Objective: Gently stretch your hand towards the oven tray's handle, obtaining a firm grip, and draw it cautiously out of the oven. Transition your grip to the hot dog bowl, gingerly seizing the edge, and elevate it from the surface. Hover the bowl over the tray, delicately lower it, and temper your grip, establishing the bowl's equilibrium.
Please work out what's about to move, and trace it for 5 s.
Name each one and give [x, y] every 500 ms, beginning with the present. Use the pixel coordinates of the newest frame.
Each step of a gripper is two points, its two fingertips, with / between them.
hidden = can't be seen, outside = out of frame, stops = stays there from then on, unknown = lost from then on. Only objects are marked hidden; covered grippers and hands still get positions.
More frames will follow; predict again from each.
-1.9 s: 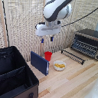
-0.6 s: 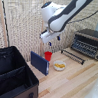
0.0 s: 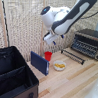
gripper: [62, 38]/[55, 43] [65, 37]/[59, 43] [66, 36]/[62, 43] [68, 36]/[64, 43] [71, 38]/[67, 44] [76, 38]/[72, 45] [80, 38]/[76, 45] [83, 41]/[79, 47] [86, 43]/[82, 49] [85, 45]/[82, 49] [85, 46]/[84, 46]

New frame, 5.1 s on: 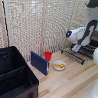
metal oven tray: [89, 44] [89, 44] [86, 45] [84, 46] stops
gripper: [85, 45]/[84, 46] [81, 47]/[81, 48] [78, 49]/[78, 49] [76, 50]/[75, 51] [76, 48]/[73, 53] [75, 44]/[70, 50] [76, 42]/[70, 48] [77, 44]/[70, 48] [76, 47]/[68, 51] [72, 51]/[64, 54] [70, 57]/[63, 60]

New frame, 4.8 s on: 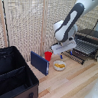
white bowl with hot dog: [60, 66] [60, 66] [59, 66] [59, 66] [58, 65] [57, 64] [58, 61] [58, 54] [58, 46] [59, 38] [64, 33]
gripper: [71, 54]/[63, 57] [69, 60]/[62, 63] [68, 61]/[60, 64] [67, 62]/[60, 64] [66, 62]/[60, 64] [63, 63]/[62, 63] [63, 60]/[63, 60] [63, 52]/[63, 52] [64, 44]/[63, 44] [65, 37]/[65, 37] [69, 32]/[69, 32]

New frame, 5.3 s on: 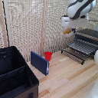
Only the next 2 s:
white bowl with hot dog: [68, 32] [74, 34] [79, 36] [81, 40] [82, 43]
gripper: [74, 32]/[74, 32] [80, 33]/[80, 33] [86, 37]/[85, 37] [89, 40]/[88, 40] [89, 44]/[88, 44]

